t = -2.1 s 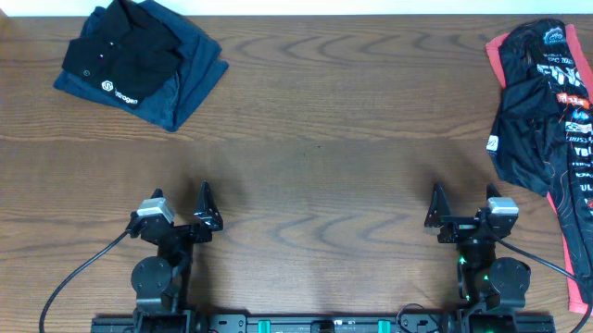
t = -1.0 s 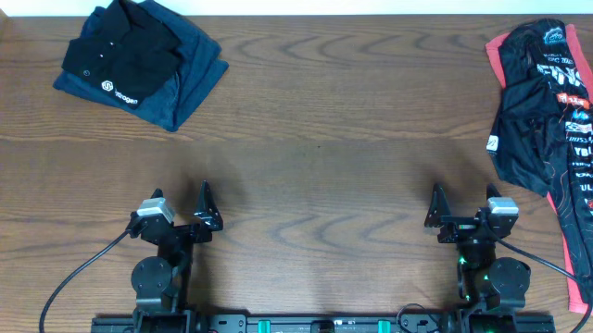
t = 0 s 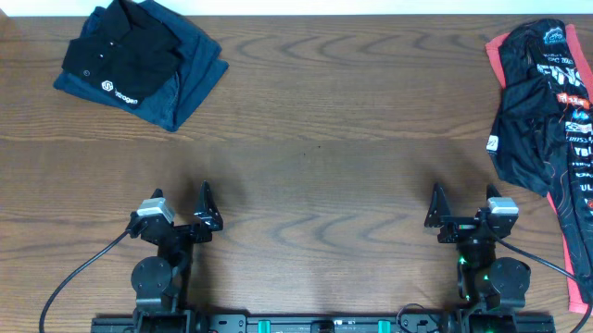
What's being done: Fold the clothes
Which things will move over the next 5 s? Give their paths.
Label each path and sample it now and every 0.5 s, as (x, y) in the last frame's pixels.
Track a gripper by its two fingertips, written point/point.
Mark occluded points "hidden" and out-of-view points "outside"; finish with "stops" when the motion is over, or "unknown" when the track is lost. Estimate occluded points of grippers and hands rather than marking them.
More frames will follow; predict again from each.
robot's right gripper: (439, 185)/(487, 185) (413, 195)/(443, 188) (420, 194)/(452, 172) (465, 80)/(517, 91) (492, 57)/(538, 75) (510, 94)/(546, 116) (503, 104)/(530, 124) (504, 106)/(526, 123) (502, 109)/(523, 125) (509, 111)/(518, 118) (515, 111)/(515, 111)

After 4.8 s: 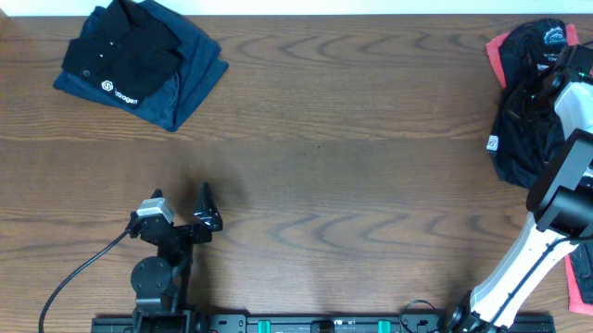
black printed cycling jersey: (550, 128) (550, 126) (536, 122) (498, 134) (442, 145) (381, 152) (358, 160) (348, 166) stops
robot's right gripper: (513, 114)/(513, 114) (518, 89)/(518, 89) (442, 71)/(442, 71) (364, 86)/(364, 86) (284, 115)/(284, 115) (225, 153)/(225, 153) (201, 183)/(201, 183) (227, 160)/(247, 153) (352, 111)/(401, 112) (420, 131)/(470, 137) (409, 156)/(449, 159)

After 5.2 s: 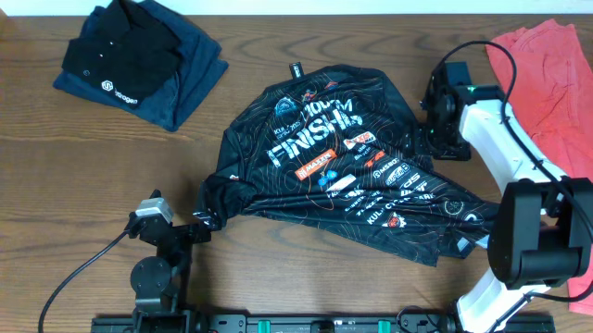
black printed cycling jersey: (347, 166) (347, 166) (346, 165) (342, 160) (338, 157) stops
robot's right gripper: (407, 153)/(444, 155) (408, 149)/(434, 150) (414, 150)/(420, 151) (403, 99)/(403, 99) (358, 82)/(361, 82) (409, 50)/(452, 65) (461, 98)/(515, 119) (476, 165)/(530, 192) (447, 208)/(490, 232) (431, 214)/(467, 229) (433, 218)/(468, 232)

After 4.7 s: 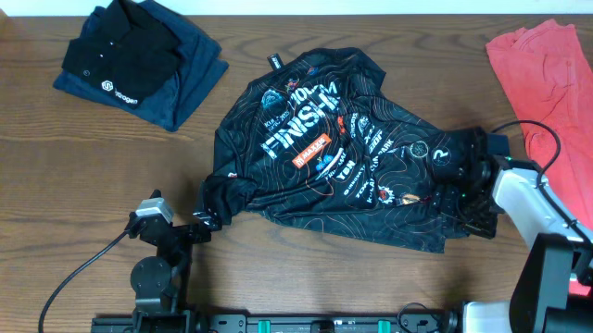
robot's left gripper: (162, 184)/(208, 181) (162, 184)/(208, 181) (162, 184)/(208, 181) (162, 184)/(208, 181) (162, 184)/(208, 181) (171, 182)/(217, 182) (201, 174)/(245, 188) (224, 183)/(266, 192) (224, 214)/(268, 213) (234, 209)/(277, 203) (240, 223)/(282, 216)
robot's right gripper: (432, 215)/(468, 229) (434, 219)/(463, 231) (451, 228)/(451, 228) (482, 214)/(483, 214) (480, 213)/(481, 214) (474, 209)/(475, 210) (469, 208)/(477, 213) (464, 207)/(481, 217) (461, 205)/(479, 215) stops

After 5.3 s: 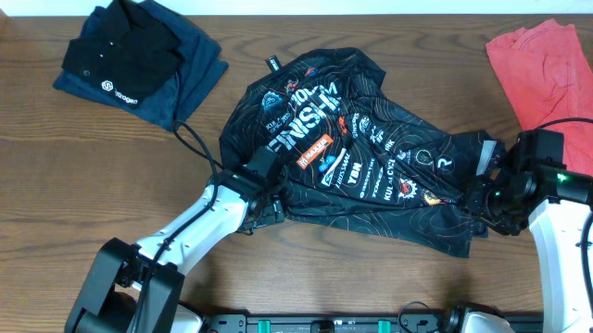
robot's left gripper: (239, 217)/(278, 210) (235, 219)/(268, 214) (239, 221)/(266, 218) (240, 221)/(258, 220) (240, 220)/(254, 219) (228, 224)/(258, 223) (240, 216)/(274, 221) (241, 214)/(275, 218) (239, 216)/(272, 219) (235, 216)/(259, 218) (243, 216)/(250, 217)

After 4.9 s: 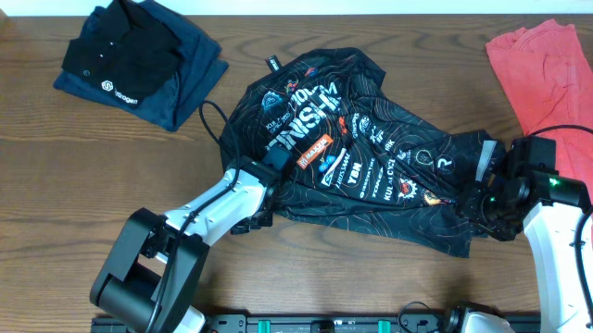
black printed cycling jersey: (345, 155) (345, 155) (345, 155) (345, 155) (345, 155) (345, 155) (345, 156) (347, 158) (349, 162) (352, 179) (361, 128)
robot's left gripper: (243, 217)/(250, 217) (239, 214)/(242, 214) (237, 214)/(240, 213) (237, 213)/(240, 213) (237, 213)/(241, 213) (237, 213)/(241, 213) (239, 213)/(239, 213) (233, 209)/(234, 209) (233, 184)/(234, 184) (211, 138)/(212, 138) outside
robot's right gripper: (455, 208)/(477, 221) (466, 211)/(493, 229) (454, 234)/(480, 255) (450, 245)/(470, 267) (453, 245)/(470, 268) (459, 246)/(471, 265) (466, 251)/(466, 251) (472, 251)/(472, 251) (510, 195)/(510, 195) (566, 137)/(566, 137) (541, 19)/(541, 19)

